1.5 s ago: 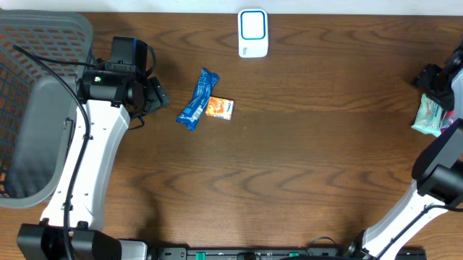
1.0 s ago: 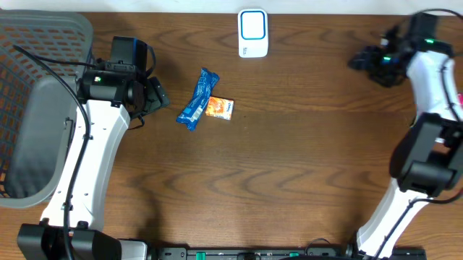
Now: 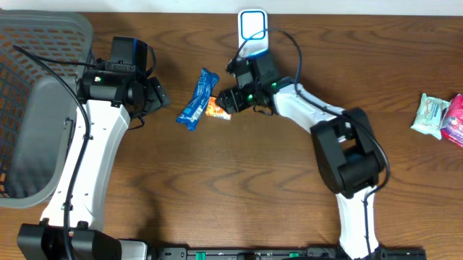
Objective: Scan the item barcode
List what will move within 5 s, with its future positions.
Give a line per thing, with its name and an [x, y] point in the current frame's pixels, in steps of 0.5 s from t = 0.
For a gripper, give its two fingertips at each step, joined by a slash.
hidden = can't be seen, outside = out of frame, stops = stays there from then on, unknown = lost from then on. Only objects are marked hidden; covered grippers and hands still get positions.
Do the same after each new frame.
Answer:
small orange and white packet: [219, 108] [219, 110] [218, 111] [218, 113] [218, 117] [215, 126] [213, 129] [222, 113] [236, 93] [244, 83] [246, 75]
robot's right gripper: [216, 103]/[235, 94] [221, 123]/[235, 119] [216, 93]/[235, 83] [213, 107]/[229, 99] [220, 117]/[225, 115] [223, 122]/[223, 122] [215, 131]/[215, 131] [221, 114]/[221, 114] [239, 97]/[239, 97] [253, 81]/[253, 81] [247, 84]/[247, 84]

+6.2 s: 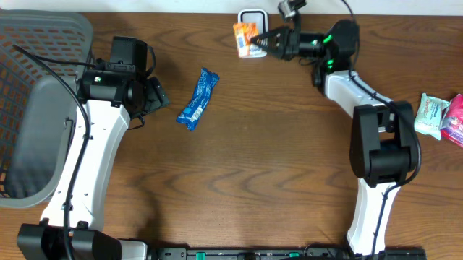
small orange and white packet: [247, 39] [257, 38] [278, 40] [279, 26] [272, 10] hidden [381, 51] [396, 70] [415, 96] [412, 100] hidden
robot's right gripper: [254, 39]/[254, 39] [260, 43]/[260, 43] [285, 45]/[285, 45] [293, 17]/[293, 17] [270, 17]/[270, 17] [261, 19]/[261, 19] [339, 40]/[339, 40] [414, 77]/[414, 77] [411, 90]/[443, 101] [391, 78]/[425, 91] [312, 58]/[340, 76]

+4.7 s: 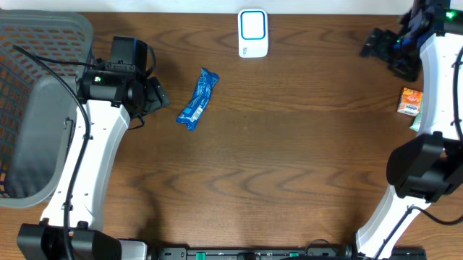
blue Oreo pack: [198, 99] [198, 99] [198, 99] [198, 99] [198, 99] [199, 100] [200, 101] [227, 111] [235, 113] stops
robot's right gripper: [358, 54]/[389, 72] [291, 63]/[320, 78] [280, 62]/[310, 76] [249, 61]/[280, 68] [218, 74]/[243, 81] [185, 92]/[209, 97] [200, 103]/[211, 106] [227, 115]/[239, 117] [238, 116]/[251, 117] [224, 106]/[253, 106] [218, 102]/[244, 100]

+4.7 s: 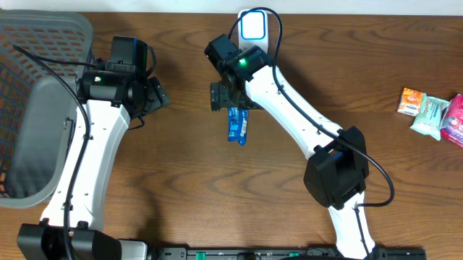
blue Oreo pack: [237, 113] [237, 113] [237, 113] [238, 112] [239, 110] [233, 113] [241, 116] [249, 119] [254, 122] [259, 126] [259, 126]
robot's right gripper: [221, 104]/[255, 103] [213, 101]/[237, 98] [219, 102]/[239, 99] [229, 104]/[242, 101] [239, 103]/[239, 103] [230, 103]/[230, 103] [258, 113]/[260, 115] [269, 109]/[271, 110] [252, 135]/[252, 135] [264, 138]/[264, 138] [259, 100]/[261, 100]

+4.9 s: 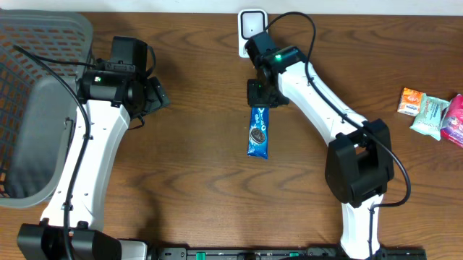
robot's right gripper: [260, 102]/[262, 102] [257, 104]/[257, 104] [262, 104]/[275, 105] [237, 125]/[271, 123] [234, 121]/[267, 119] [245, 127]/[278, 125] [252, 130]/[285, 129] [258, 129]/[290, 131] [255, 124]/[280, 128] [252, 119]/[267, 124] [260, 124]/[260, 124]

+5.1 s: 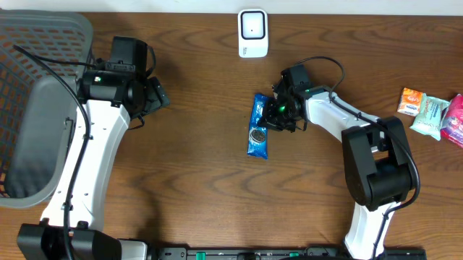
blue Oreo pack: [259, 126] [263, 118] [266, 122] [269, 126] [269, 127] [265, 125] [262, 120] [260, 95] [262, 31] [266, 14] [258, 17]
robot's right gripper: [260, 124]/[260, 124] [262, 119]/[262, 119] [260, 112]/[260, 112] [271, 125]/[271, 125] [267, 123]/[270, 125] [259, 120]/[267, 124] [259, 121]/[259, 121] [256, 89]/[256, 89] [263, 19]/[263, 19] outside [263, 7]/[263, 7]

